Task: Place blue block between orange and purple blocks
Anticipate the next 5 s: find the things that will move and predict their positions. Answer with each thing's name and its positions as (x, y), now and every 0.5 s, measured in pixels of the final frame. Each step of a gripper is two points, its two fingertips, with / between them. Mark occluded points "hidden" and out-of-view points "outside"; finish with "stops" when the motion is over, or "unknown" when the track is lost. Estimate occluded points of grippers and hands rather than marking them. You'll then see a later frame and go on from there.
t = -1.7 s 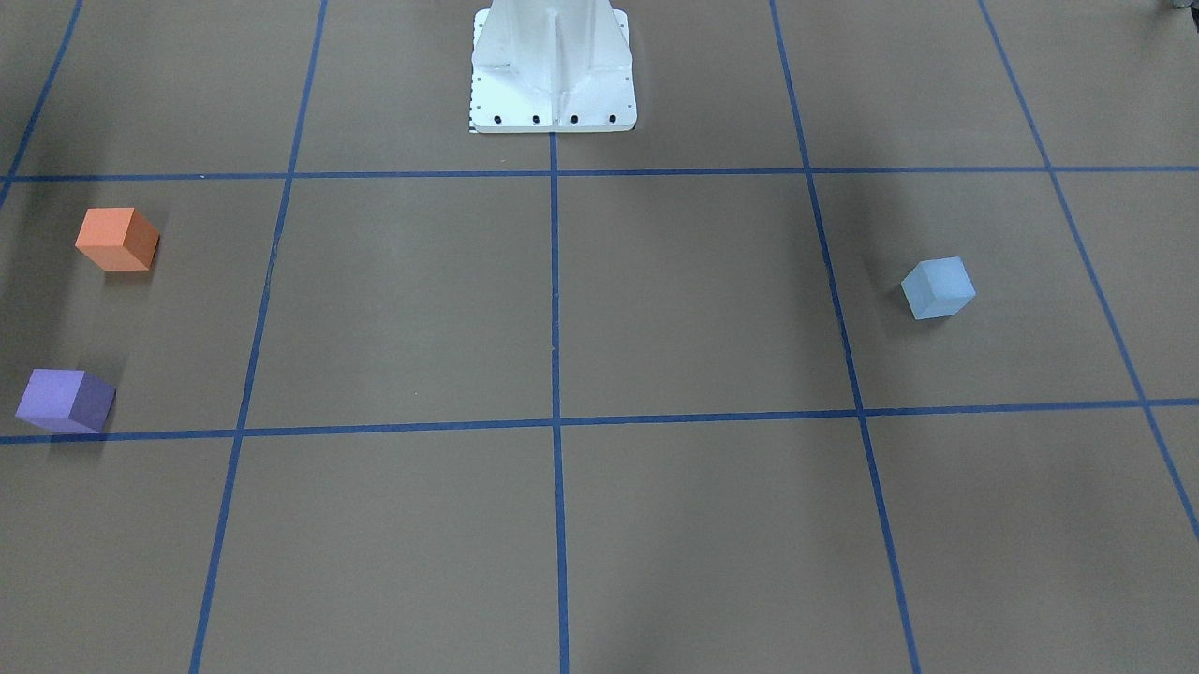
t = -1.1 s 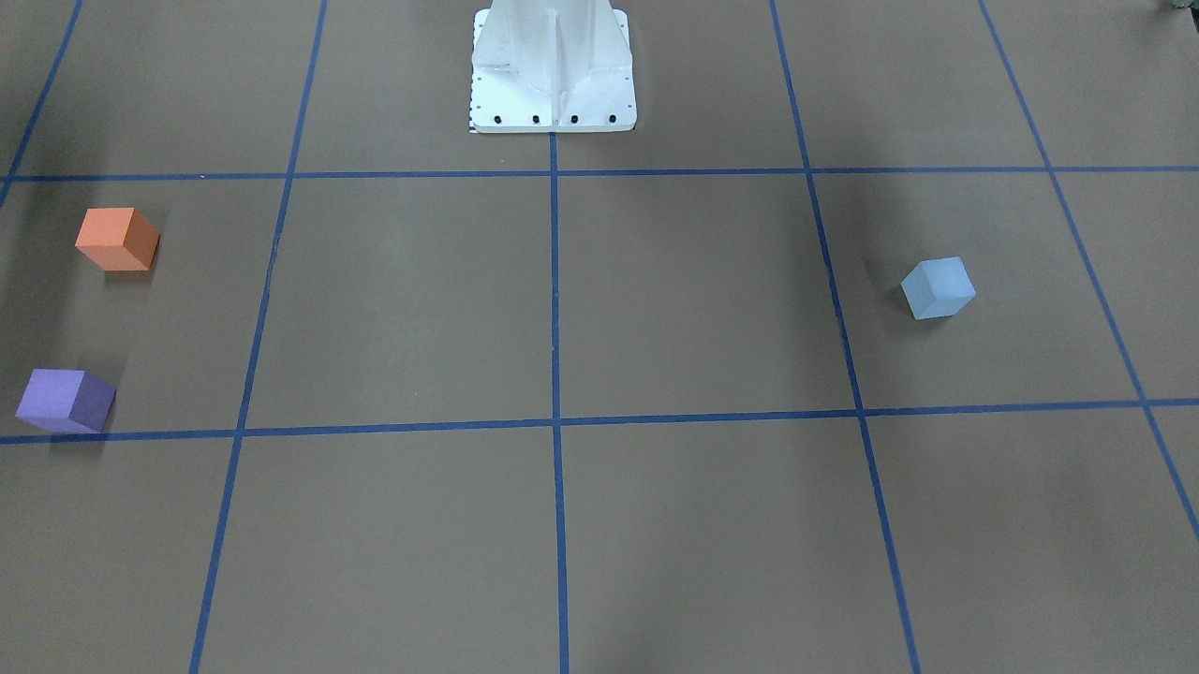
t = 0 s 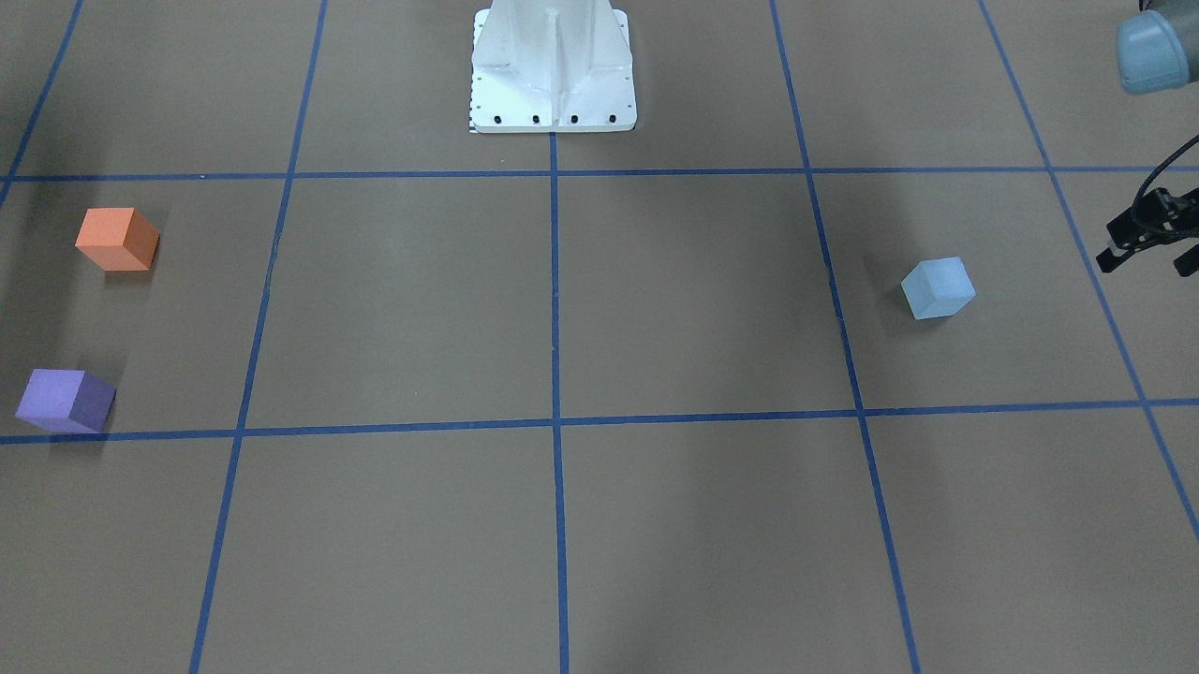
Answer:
light blue block: (937, 288) (937, 288) (937, 288) (937, 288) (938, 287) (935, 286) (842, 285) (749, 283) (634, 309) (570, 326) (570, 326)
robot's left gripper: (1177, 275)/(1104, 269) (1050, 284)/(987, 290) (995, 283)/(933, 288) (980, 280)/(919, 285) (966, 281)/(908, 286) (948, 282)/(912, 285) (907, 261)/(867, 264) (727, 277)/(686, 279) (599, 309)/(559, 310) (584, 322)/(547, 321) (581, 309)/(517, 305)

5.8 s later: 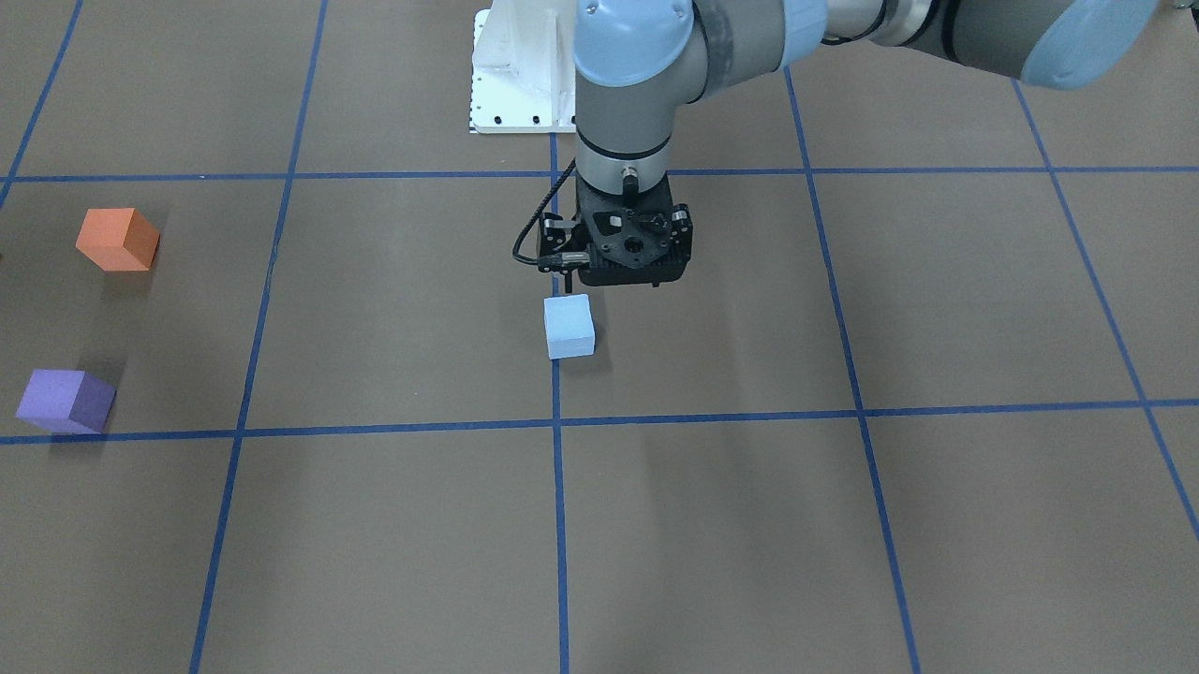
light blue block: (570, 326) (570, 326) (570, 326) (570, 326) (570, 326) (570, 326) (572, 326) (469, 304) (224, 283) (75, 282) (38, 304)
robot's left gripper: (651, 280)/(572, 284) (890, 295)/(802, 294) (1124, 294)/(1030, 281) outside/(1127, 276) outside/(1133, 274) outside/(1133, 274) outside/(1133, 274) outside/(1130, 272) outside/(1122, 274) stops
robot's right gripper: outside (367, 258)/(279, 269) (552, 257)/(472, 267) (616, 296)/(547, 305) (611, 311)/(546, 319) (603, 318)/(540, 326) (593, 323)/(553, 328) (535, 292)/(489, 296) (261, 266)/(205, 272) (71, 282)/(16, 290) (55, 308)/(7, 316)

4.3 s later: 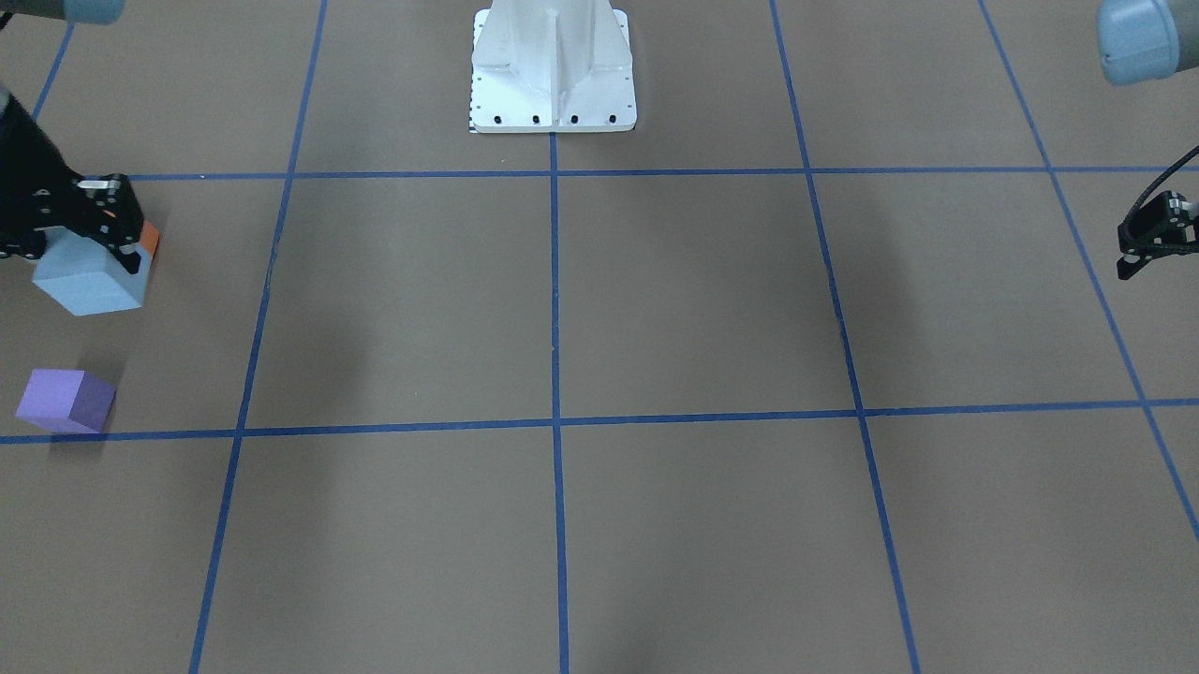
light blue block: (92, 271) (55, 294) (23, 314) (61, 306) (81, 309) (89, 315) stops
robot's left gripper: outside/(1119, 276) outside/(1118, 279) outside/(1118, 280) outside/(1118, 284) outside/(1119, 286) outside/(1119, 287) outside/(1120, 292) outside/(1120, 292) outside/(1130, 287) outside outside
robot's right gripper: (123, 272)/(66, 280) (54, 303)/(4, 311) (76, 303)/(30, 310) (106, 301)/(63, 306) (121, 312)/(77, 317) (122, 313)/(79, 317) (130, 309)/(61, 317) (111, 307)/(38, 315) outside outside outside

